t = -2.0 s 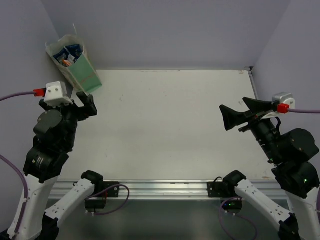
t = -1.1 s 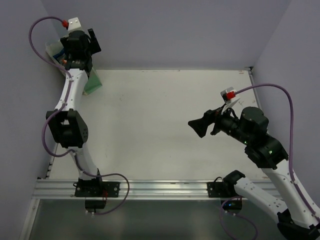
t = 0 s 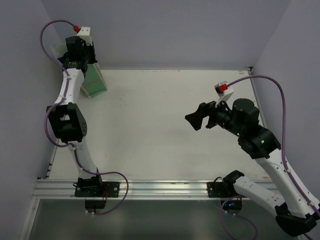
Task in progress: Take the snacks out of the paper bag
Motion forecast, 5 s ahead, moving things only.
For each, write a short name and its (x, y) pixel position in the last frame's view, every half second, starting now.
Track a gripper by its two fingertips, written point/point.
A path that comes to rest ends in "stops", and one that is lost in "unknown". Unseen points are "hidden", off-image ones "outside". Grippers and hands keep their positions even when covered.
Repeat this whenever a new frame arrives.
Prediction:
green paper bag: (82, 70) (124, 90) (134, 98) (134, 98) (134, 98) (132, 100) (130, 103) (144, 119) (138, 113) (129, 99) (132, 101)
orange snack packet: hidden (119, 91) (128, 97) (128, 95) (128, 95) (127, 97) (127, 100) (135, 118) (130, 110) (124, 98) hidden
blue crisp packet with light blue panel: hidden hidden hidden (142, 88) (142, 88) (140, 91) (138, 97) (148, 114) (143, 107) (138, 94) hidden
navy crisp packet with white label: hidden hidden (135, 94) (135, 92) (135, 92) (133, 96) (132, 106) (141, 122) (136, 115) (133, 100) (135, 103)
blue and green Burts crisp packet: hidden hidden hidden hidden hidden hidden (134, 113) (146, 126) (143, 123) hidden hidden
teal snack packet: hidden hidden (121, 97) (121, 97) (120, 97) (121, 96) (124, 95) (130, 115) (127, 109) hidden hidden
large blue and white snack packet: (67, 60) hidden hidden (131, 85) (131, 85) (132, 93) (138, 111) (151, 124) (149, 122) hidden hidden
robot's left gripper: (95, 55)/(95, 55) (137, 83)/(137, 83) (134, 81)/(151, 87) (100, 85)/(117, 83) (113, 89)/(122, 88) (118, 86)/(118, 86) (123, 82)/(123, 82) (133, 104)/(133, 104) (123, 86)/(123, 86) (127, 87)/(127, 87) (132, 90)/(132, 90)
robot's right gripper: (186, 116)/(202, 109) (186, 112)/(202, 105) (188, 111)/(205, 104) (190, 112)/(207, 104) (191, 113)/(208, 104) (187, 105)/(203, 94) (150, 96)/(163, 84) (139, 114)/(152, 109) (140, 100)/(153, 97) (145, 94)/(158, 91) (140, 105)/(149, 107)

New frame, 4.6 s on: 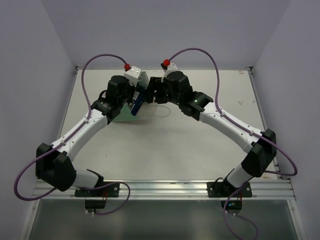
green paper bag: (131, 100) (132, 101) (132, 102) (130, 103) (127, 104) (124, 105) (124, 106) (124, 107) (126, 109) (124, 109) (120, 110)
orange snack packet: hidden hidden hidden hidden (137, 101) (164, 101) (177, 106) (166, 104) stops
navy crisp packet with white label: (135, 103) (135, 104) (135, 105) (133, 105) (133, 105) (132, 106) (131, 106) (129, 107) (128, 110) (130, 112) (132, 115)
robot's left gripper: (130, 89)/(130, 89) (133, 91)/(133, 91) (131, 93)/(131, 93) (129, 92)/(129, 92) (129, 94)/(129, 94) (127, 99)/(127, 99) (126, 99)/(126, 99) (123, 96)/(123, 96) (123, 99)/(123, 99) (124, 102)/(124, 102) (121, 102)/(121, 102)
robot's right gripper: (143, 95)/(154, 94) (138, 103)/(146, 106) (130, 99)/(138, 102) (125, 94)/(132, 98) (134, 99)/(134, 99) (172, 90)/(172, 90) (162, 97)/(172, 100) (128, 99)/(136, 100) (119, 102)/(126, 103) (126, 107)/(127, 107) (134, 95)/(134, 95)

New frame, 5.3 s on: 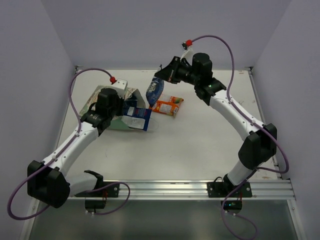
blue crisp packet with light blue panel: (155, 89) (195, 79) (219, 82) stops
navy crisp packet with white label: (134, 118) (134, 118) (135, 117) (135, 117) (133, 117) (142, 110) (188, 110) (194, 115) (199, 118) stops
blue and green Burts crisp packet: (125, 107) (125, 107) (125, 107) (125, 108) (126, 108) (126, 111) (125, 111) (125, 112) (125, 113) (124, 115) (126, 117)
robot's left gripper: (120, 104)/(120, 104) (121, 105)/(121, 105) (122, 104)/(122, 104) (122, 105)/(122, 105) (122, 105)/(122, 105) (121, 105)/(121, 105) (120, 105)/(120, 105) (120, 106)/(120, 106) (119, 107)/(119, 107) (121, 110)/(121, 110) (121, 112)/(121, 112)
robot's right gripper: (156, 74)/(156, 74) (197, 66)/(199, 68) (185, 85)/(198, 92) (145, 113)/(157, 118) (143, 111)/(146, 112) (155, 101)/(155, 101) (205, 107)/(205, 107) (207, 101)/(221, 109) (134, 115)/(146, 116) (121, 120)/(132, 124) (124, 122)/(124, 122)

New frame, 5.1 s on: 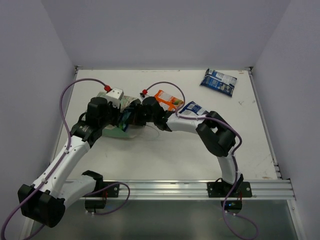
green paper bag: (114, 115) (107, 115) (106, 114) (111, 115) (110, 119) (111, 121) (106, 124) (106, 124) (106, 123) (105, 121) (105, 119)
blue and green Burts crisp packet: (126, 118) (131, 113) (153, 118) (167, 136) (171, 143) stops
teal snack packet: hidden hidden hidden (114, 119) (114, 123) (114, 127) hidden hidden (121, 125) (125, 124) (125, 123)
robot's left gripper: (120, 113)/(120, 113) (116, 113)/(116, 113) (112, 112)/(112, 112) (112, 111)/(112, 111) (112, 115)/(112, 115) (113, 116)/(113, 116) (114, 121)/(114, 121) (118, 118)/(118, 118) (120, 120)/(120, 120) stops
robot's right gripper: (126, 122)/(126, 122) (134, 109)/(134, 109) (166, 128)/(167, 128) (161, 109)/(177, 111) (129, 108)/(144, 108) (116, 124)/(128, 125) (111, 129)/(122, 131) (110, 132)/(119, 133) (119, 134)/(120, 134) (138, 112)/(139, 112) (131, 120)/(140, 121)

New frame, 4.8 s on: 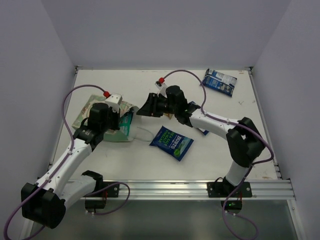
green paper bag: (105, 119) (105, 119) (106, 119) (115, 114) (122, 114) (125, 115) (124, 116) (124, 117) (124, 116) (123, 116) (126, 116)
teal snack packet: (125, 124) (125, 123) (128, 123) (168, 86) (176, 78) (172, 82) (172, 82) (172, 82) hidden (172, 82) (172, 82)
large blue and white snack packet: hidden hidden (125, 113) (125, 108) (129, 107) (132, 108) stops
robot's left gripper: (120, 119)/(120, 119) (122, 117)/(122, 117) (119, 116)/(119, 116) (117, 109)/(117, 109) (121, 103)/(121, 103) stops
robot's right gripper: (137, 113)/(142, 114) (123, 126)/(131, 128) (132, 126)/(132, 126) (175, 82)/(175, 82) (176, 69)/(180, 72) (180, 79)/(194, 82) (137, 110)/(148, 100) (134, 115)/(145, 105) (140, 97)/(154, 85) (130, 117)/(142, 105) (135, 116)/(149, 107)

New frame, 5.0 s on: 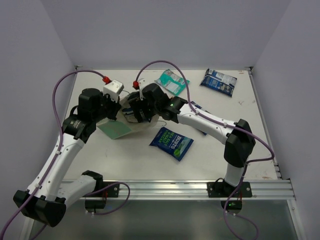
green paper bag: (126, 116) (126, 115) (125, 115) (119, 111) (121, 109) (128, 107) (130, 98) (115, 91) stops
large blue and white snack packet: (134, 110) (134, 109) (132, 111) (149, 96) (208, 80) (226, 103) (225, 113) (229, 122) stops
robot's left gripper: (121, 106)/(121, 106) (121, 106)/(121, 106) (122, 108)/(122, 108) (118, 105)/(118, 105) (118, 102)/(118, 102) (124, 102)/(124, 102) (121, 86)/(121, 86) (111, 81)/(111, 81) (102, 78)/(103, 78) (91, 87)/(105, 81) (71, 77)/(92, 73)
robot's right gripper: (136, 115)/(149, 107) (138, 108)/(153, 99) (137, 114)/(140, 113) (141, 90)/(142, 89) (215, 67)/(216, 67) (230, 96)/(231, 97) (233, 105)/(244, 119) (230, 103)/(244, 114) (229, 97)/(244, 107) (228, 95)/(244, 103) (242, 82)/(266, 85)

